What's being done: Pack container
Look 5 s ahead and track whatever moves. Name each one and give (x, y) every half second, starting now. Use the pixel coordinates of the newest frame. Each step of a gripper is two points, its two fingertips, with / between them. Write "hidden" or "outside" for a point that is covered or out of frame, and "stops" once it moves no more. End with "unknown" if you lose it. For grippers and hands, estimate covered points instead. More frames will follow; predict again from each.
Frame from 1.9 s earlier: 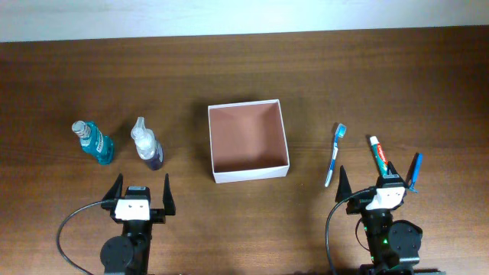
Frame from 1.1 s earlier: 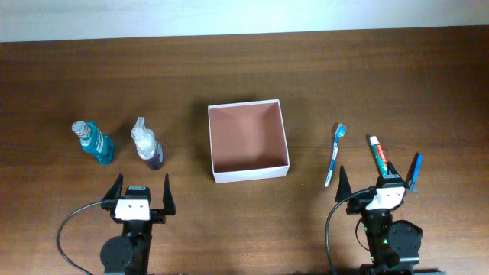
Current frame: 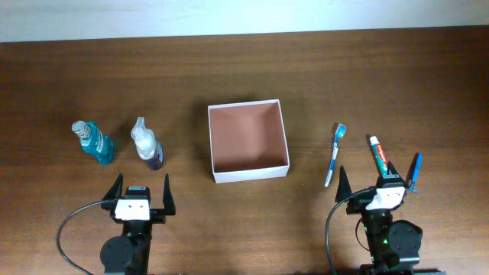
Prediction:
clear pump bottle with purple liquid: (148, 146) (148, 146) (148, 146) (148, 146) (148, 146) (148, 146) (148, 146) (148, 146) (147, 147) (146, 147) (152, 120)
robot's left gripper: (124, 174)/(166, 175) (124, 174)/(166, 175) (124, 174)/(166, 175) (124, 174)/(166, 175) (123, 176)/(164, 175) (111, 145)/(156, 144) (120, 150)/(162, 147) (117, 129)/(156, 124) (133, 132)/(148, 130) (134, 133)/(146, 131) (138, 107)/(152, 106)
robot's right gripper: (343, 168)/(383, 165) (343, 168)/(383, 165) (343, 168)/(383, 165) (343, 168)/(383, 165) (342, 173)/(381, 171) (350, 164)/(392, 164) (351, 154)/(394, 156) stops

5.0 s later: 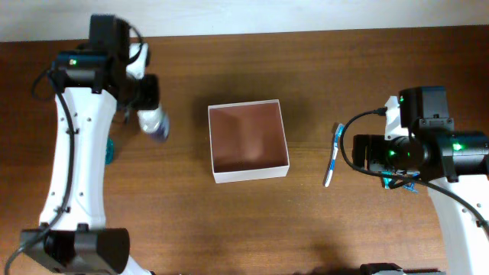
clear pump bottle with purple liquid: (152, 118) (217, 117) (259, 118) (264, 120) stops
teal mouthwash bottle: (96, 143) (96, 143) (96, 143) (96, 143) (96, 143) (96, 143) (96, 143) (96, 143) (96, 143) (97, 142) (124, 131)
robot's left gripper: (141, 102)/(154, 102) (218, 86)/(231, 89) (258, 92)/(270, 95) (263, 97)/(274, 100) (258, 99)/(288, 109) (191, 78)/(233, 86) (52, 116)/(96, 97) (67, 142)/(105, 125) (77, 136)/(103, 128) (85, 131)/(97, 128) (86, 131)/(97, 128)
robot's right gripper: (354, 154)/(397, 156) (373, 155)/(418, 164) stops

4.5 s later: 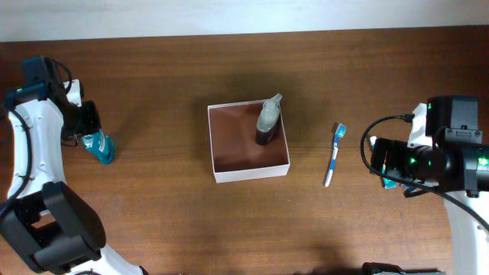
teal mouthwash bottle: (96, 143) (122, 131) (149, 120) (176, 112) (205, 120) (228, 126) stops
robot's left gripper: (85, 131)/(97, 127) (86, 131)/(97, 128) (109, 127)/(121, 125) (179, 96)/(192, 98) (217, 99)/(229, 101) (224, 108)/(235, 110) (213, 112)/(241, 116) (152, 90)/(194, 93) (118, 126)/(157, 121) (131, 164)/(167, 160) (132, 163)/(167, 159)
robot's right gripper: (373, 159)/(417, 168) (373, 159)/(418, 168) (373, 159)/(417, 168) (373, 159)/(417, 169) (373, 159)/(417, 169) (373, 160)/(417, 169) (373, 160)/(417, 169) (363, 161)/(408, 168) (331, 145)/(370, 150) (320, 152)/(355, 158) (314, 160)/(348, 166)

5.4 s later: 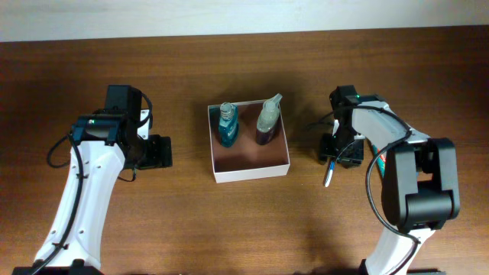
blue and white toothbrush: (335, 154) (335, 155) (337, 139) (335, 140) (328, 163) (328, 163) (328, 163) (328, 163) (329, 163) (331, 158) (325, 137)
robot's left gripper: (132, 163)/(167, 159) (133, 163)/(168, 159) (132, 160)/(168, 155) (124, 155)/(161, 151) (109, 160)/(145, 150) stops
robot's right gripper: (323, 163)/(342, 166) (331, 159)/(332, 159) (329, 154)/(329, 154) (337, 121)/(337, 121) (311, 129)/(311, 129) (332, 137)/(359, 135) (314, 160)/(338, 159) (315, 166)/(338, 166) (324, 163)/(330, 163) (327, 163)/(327, 163) (333, 126)/(334, 125)

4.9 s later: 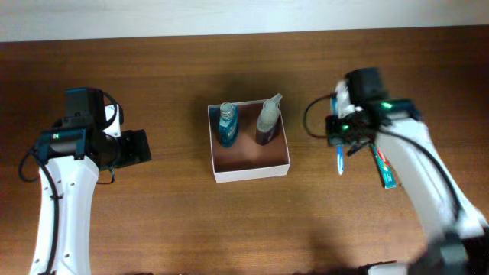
blue and white toothbrush: (337, 135) (279, 144) (253, 153) (248, 160) stops
robot's right gripper: (335, 131)/(336, 131) (271, 148)/(271, 148) (252, 153)/(252, 153) (250, 164)/(252, 150) (301, 115)/(330, 96) (390, 148)/(425, 154) (370, 163)/(399, 170) (363, 162)/(391, 167) (377, 165)/(377, 165) (370, 146)/(370, 146) (276, 135)/(276, 135)

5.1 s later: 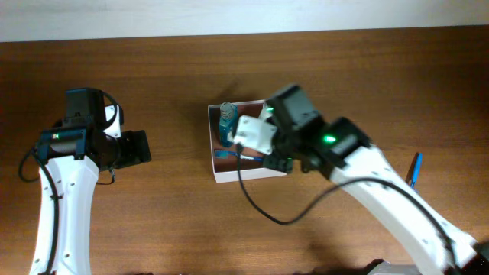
blue disposable razor: (414, 173) (414, 173) (414, 173) (414, 173) (414, 173) (414, 173) (414, 173) (410, 170) (405, 161) (362, 134) (301, 103)
robot's right gripper: (262, 144)/(262, 144) (250, 159)/(250, 159) (252, 159)/(255, 146) (366, 101)/(404, 98) (410, 147)/(441, 162) (392, 166)/(419, 181) (392, 170)/(413, 182) (400, 173)/(406, 176) (401, 174)/(401, 174) (372, 120)/(372, 120) (267, 138)/(267, 138)

